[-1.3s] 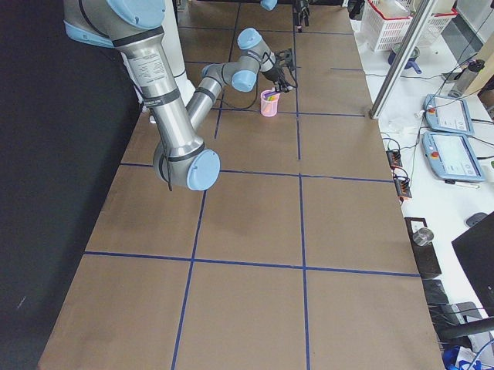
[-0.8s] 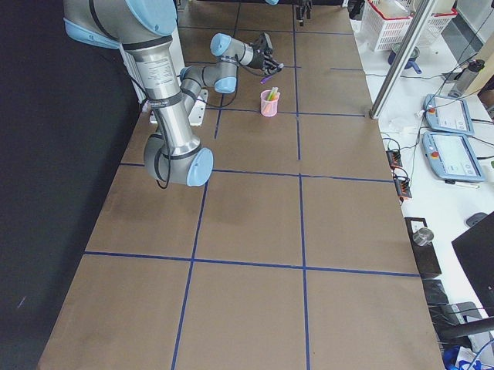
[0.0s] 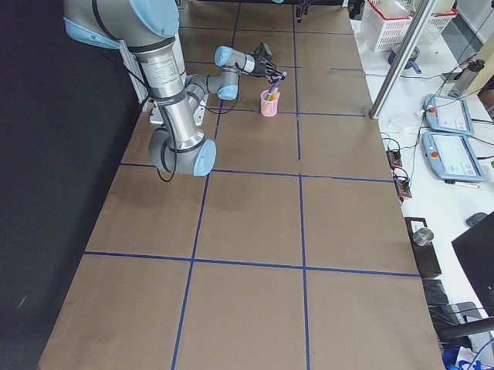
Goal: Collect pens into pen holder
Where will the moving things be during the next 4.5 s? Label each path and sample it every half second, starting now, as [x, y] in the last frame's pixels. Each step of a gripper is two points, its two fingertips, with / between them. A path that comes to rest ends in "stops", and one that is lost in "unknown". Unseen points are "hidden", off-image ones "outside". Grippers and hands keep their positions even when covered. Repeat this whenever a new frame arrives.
purple pen: [276, 84] [275, 89] [273, 94] [271, 99] hidden hidden [271, 99] stops
robot's left gripper: [304, 17]/[298, 24] [304, 17]/[298, 24] [304, 17]/[298, 24] [305, 10]/[300, 18] outside/[302, 6] outside/[298, 2] outside/[293, 3] outside/[289, 3] outside/[285, 1] outside
robot's right gripper: [283, 76]/[284, 78] [283, 81]/[284, 84] [278, 72]/[283, 81] [277, 76]/[284, 89] [303, 117]/[307, 130] [302, 180]/[306, 201] [279, 239]/[280, 266] [274, 249]/[273, 277] [271, 249]/[268, 278] [272, 245]/[268, 274]

